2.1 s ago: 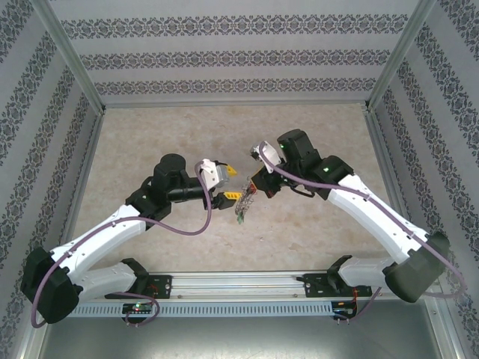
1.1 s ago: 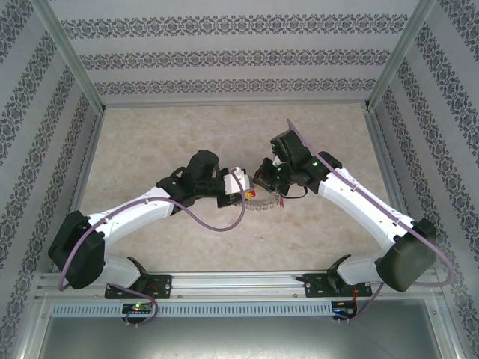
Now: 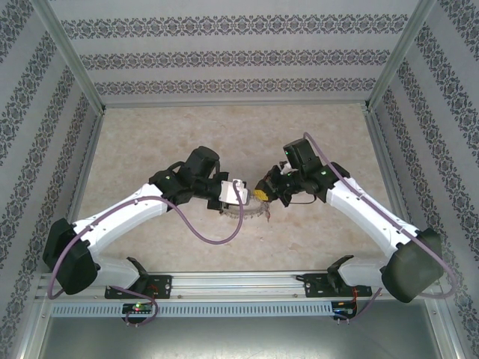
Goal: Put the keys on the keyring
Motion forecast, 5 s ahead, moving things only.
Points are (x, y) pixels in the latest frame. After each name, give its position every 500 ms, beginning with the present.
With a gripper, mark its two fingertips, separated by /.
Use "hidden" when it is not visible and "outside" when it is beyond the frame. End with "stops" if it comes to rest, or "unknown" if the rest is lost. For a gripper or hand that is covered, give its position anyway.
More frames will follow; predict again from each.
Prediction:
metal keyring disc with small rings: (244, 205) (248, 205) (252, 204) (255, 204) (254, 202) (255, 203) (257, 205) (259, 203) (260, 201) (256, 199) (255, 200)
key with red tag: (268, 215) (267, 220) (267, 224) (266, 227) (263, 224) (264, 224) (267, 224) (273, 219) (278, 215) (254, 221) (261, 222)
robot's left gripper: (244, 195)/(243, 199) (251, 186)/(250, 208) (257, 189)/(257, 199) (249, 193)/(250, 200) (244, 191)/(245, 201) (246, 189)/(247, 200) (249, 193)/(250, 199) (251, 195)/(251, 195) (251, 192)/(251, 195) (248, 183)/(249, 197) (251, 187)/(252, 195)

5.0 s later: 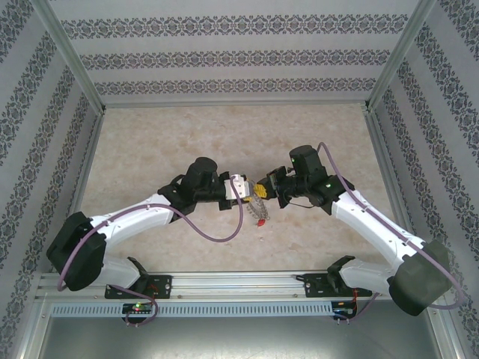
metal keyring disc with small rings: (255, 200) (254, 202) (250, 200) (257, 197) (255, 207) (253, 208) (256, 206) (253, 201) (251, 189) (250, 186) (244, 190)
key with red tag: (261, 222) (255, 227) (249, 222) (264, 221) (251, 233) (245, 236) (255, 233) (251, 228) (248, 216) (244, 211) (237, 216)
robot's left gripper: (251, 187)/(252, 195) (252, 189)/(252, 189) (249, 186)/(249, 187) (253, 186)/(253, 187) (255, 194)/(255, 195) (254, 197)/(254, 197) (254, 197)/(254, 197) (253, 190)/(253, 194) (246, 183)/(246, 186) (241, 179)/(242, 187) (233, 169)/(236, 181)
robot's right gripper: (255, 189)/(255, 189) (253, 189)/(254, 189) (258, 185)/(260, 192) (260, 190)/(263, 185) (261, 202)/(261, 194) (259, 199)/(260, 193) (257, 198)/(257, 195) (256, 190)/(256, 190) (253, 172)/(253, 172) (251, 168)/(251, 168) (246, 173)/(246, 173)

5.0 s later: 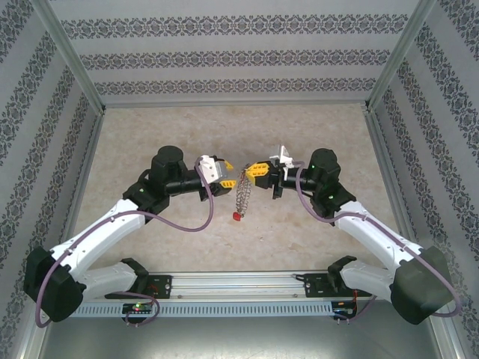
metal keyring disc with small rings: (244, 190) (242, 192) (237, 190) (242, 181) (237, 179) (236, 186) (235, 195) (234, 196) (234, 197) (235, 196) (234, 202)
key with red tag: (237, 216) (239, 219) (223, 212) (233, 206) (237, 204) (230, 212) (230, 222) (230, 224) (231, 226) (235, 224) (234, 230)
key with red tag: hidden hidden hidden hidden hidden (232, 178) (230, 185) (230, 186) (230, 187) (229, 190) (228, 196)
robot's left gripper: (233, 169)/(236, 181) (237, 172)/(238, 178) (236, 174)/(236, 175) (236, 169)/(236, 170) (234, 170)/(237, 180) (224, 162)/(228, 171) (232, 174)/(234, 180) (234, 175)/(235, 184) (230, 173)/(231, 181) (232, 180)/(232, 183) (230, 188)/(230, 188)
robot's right gripper: (246, 173)/(246, 173) (243, 176)/(243, 176) (240, 173)/(240, 173) (239, 163)/(239, 163) (238, 162)/(238, 162) (237, 171)/(237, 171) (236, 177)/(236, 177) (235, 179)/(235, 178) (235, 180)/(235, 180) (234, 182)/(234, 181) (240, 190)/(240, 182)

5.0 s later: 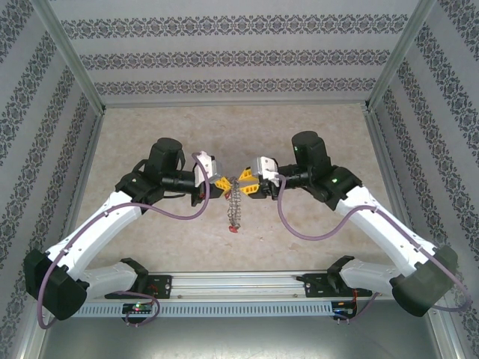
metal keyring disc with small rings: (234, 202) (234, 206) (234, 209) (235, 208) (235, 207) (235, 206) (236, 205) (237, 196) (238, 189) (236, 191) (231, 196)
key with red tag: (234, 230) (231, 233) (229, 236) (232, 235) (233, 234) (234, 234) (236, 233) (236, 222) (235, 215) (231, 217) (219, 220)
key with red tag: (228, 196) (226, 199) (228, 203) (229, 203) (227, 203) (229, 203) (232, 203) (232, 192) (231, 187) (231, 187) (227, 191)
robot's left gripper: (230, 187)/(230, 188) (230, 192)/(230, 192) (233, 195)/(233, 196) (234, 195)/(234, 196) (233, 194)/(233, 195) (233, 194)/(233, 195) (232, 193)/(232, 194) (235, 178)/(236, 184) (237, 175)/(237, 179) (235, 177)/(235, 177) (231, 185)/(231, 185)
robot's right gripper: (240, 190)/(239, 182) (243, 202)/(242, 192) (237, 198)/(236, 190) (235, 195)/(235, 191) (235, 193)/(235, 193) (235, 196)/(235, 193) (234, 192)/(234, 192) (238, 177)/(238, 177) (239, 171)/(239, 171) (236, 173)/(236, 172) (243, 187)/(244, 178)

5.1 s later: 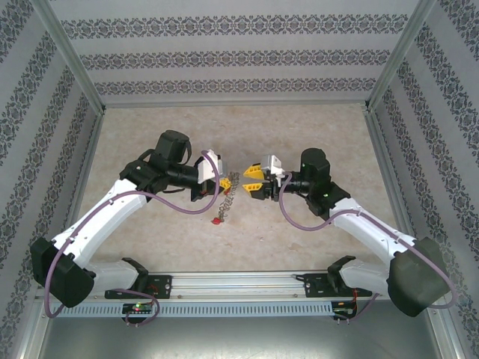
metal keyring disc with small rings: (230, 197) (233, 184) (239, 174) (239, 178) (234, 188) (229, 199) (227, 205) stops
key with red tag: (216, 221) (231, 209) hidden (248, 201) (246, 206) (242, 214) (243, 218) (249, 217) (255, 216) stops
key with red tag: (226, 191) (228, 180) (234, 174) hidden hidden hidden (226, 194) hidden hidden hidden hidden
robot's left gripper: (230, 186)/(230, 186) (232, 174)/(232, 174) (235, 163)/(235, 163) (232, 161)/(234, 164) (206, 148)/(219, 156) (186, 153)/(202, 159) (183, 160)/(198, 165) (175, 163)/(193, 167) (164, 166)/(184, 169) (155, 176)/(175, 174) (155, 181)/(175, 178)
robot's right gripper: (242, 186)/(244, 176) (244, 193)/(246, 181) (240, 198)/(245, 182) (240, 182)/(241, 181) (234, 199)/(235, 198) (233, 209)/(234, 209) (233, 208)/(236, 208) (248, 195)/(256, 196) (227, 219)/(232, 208) (210, 219)/(220, 210) (212, 219)/(221, 212)

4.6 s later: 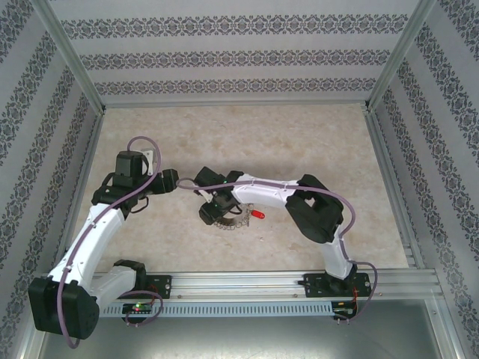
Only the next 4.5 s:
metal keyring disc with small rings: (229, 208) (228, 206) (225, 188) (223, 169) (217, 156) (224, 175) (219, 203) (217, 208) stops
key with red tag: (257, 215) (257, 215) (247, 203) (238, 192) (215, 184) (225, 198) (243, 211) (245, 207) stops
key with red tag: hidden hidden hidden (237, 165) (210, 163) (218, 173) hidden hidden (228, 185) (228, 185)
key with green tag: hidden hidden hidden hidden (206, 143) hidden (201, 189) (198, 193) stops
robot's left gripper: (155, 179)/(175, 176) (155, 181)/(175, 179) (156, 181)/(176, 179) (156, 182)/(176, 179) (158, 182)/(177, 180) (158, 181)/(178, 179) (157, 180)/(177, 178) (143, 176)/(169, 173) (143, 172)/(169, 174) (143, 177)/(169, 179)
robot's right gripper: (208, 218)/(220, 209) (213, 218)/(221, 212) (212, 203)/(218, 200) (216, 169)/(221, 170) (211, 146)/(214, 148) (220, 165)/(224, 166) (206, 194)/(210, 194) (208, 177)/(222, 175) (287, 156)/(317, 151) (312, 177)/(338, 177)

